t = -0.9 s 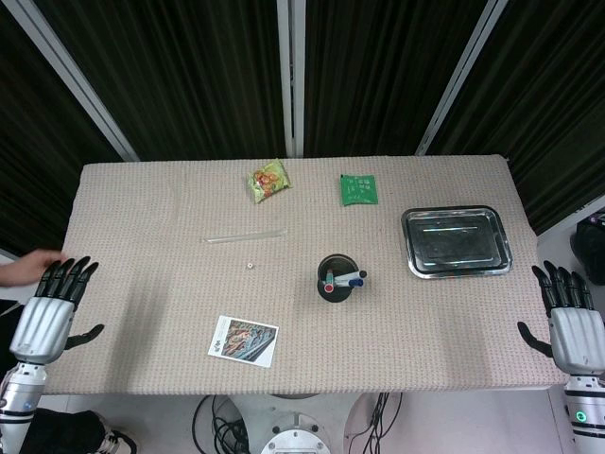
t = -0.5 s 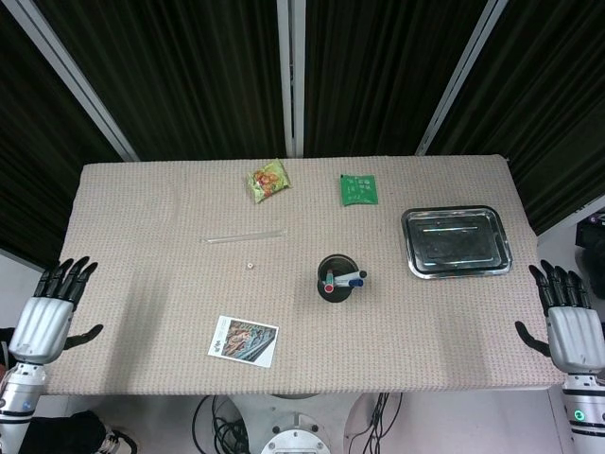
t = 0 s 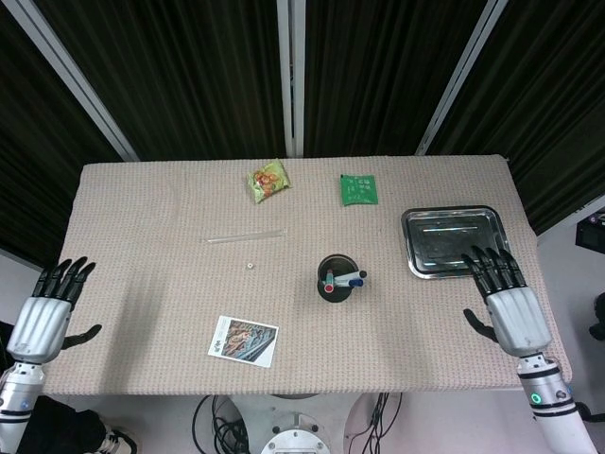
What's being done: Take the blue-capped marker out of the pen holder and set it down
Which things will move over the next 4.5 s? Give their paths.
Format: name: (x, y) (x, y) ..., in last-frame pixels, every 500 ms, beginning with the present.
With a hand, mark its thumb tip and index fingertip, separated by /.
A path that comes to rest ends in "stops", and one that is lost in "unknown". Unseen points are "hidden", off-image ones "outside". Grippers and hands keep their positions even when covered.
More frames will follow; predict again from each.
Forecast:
blue-capped marker: (347, 283) (347, 283) (347, 283) (346, 282) (347, 283) (343, 279) (379, 250) (386, 241) (385, 269) (385, 276)
red-capped marker: (329, 281) (329, 281) (329, 281) (329, 281) (330, 282) (327, 271) (348, 265) (348, 275) stops
left robot hand: (100, 326)/(95, 263) (96, 328)/(89, 265) (90, 328)/(79, 265) (87, 328)/(77, 265) (87, 328)/(77, 265) (86, 328)/(76, 265) (89, 326)/(79, 263) (88, 326)/(79, 262) (89, 325)/(81, 262) (92, 322)/(84, 259)
right robot hand: (465, 310)/(462, 254) (378, 301)/(353, 255) (362, 294)/(353, 268) (357, 287)/(352, 270) (360, 287)/(354, 271) (360, 284)/(354, 270) (405, 261)/(405, 248) (406, 251)/(406, 238) (403, 278)/(394, 226) (478, 313)/(481, 251)

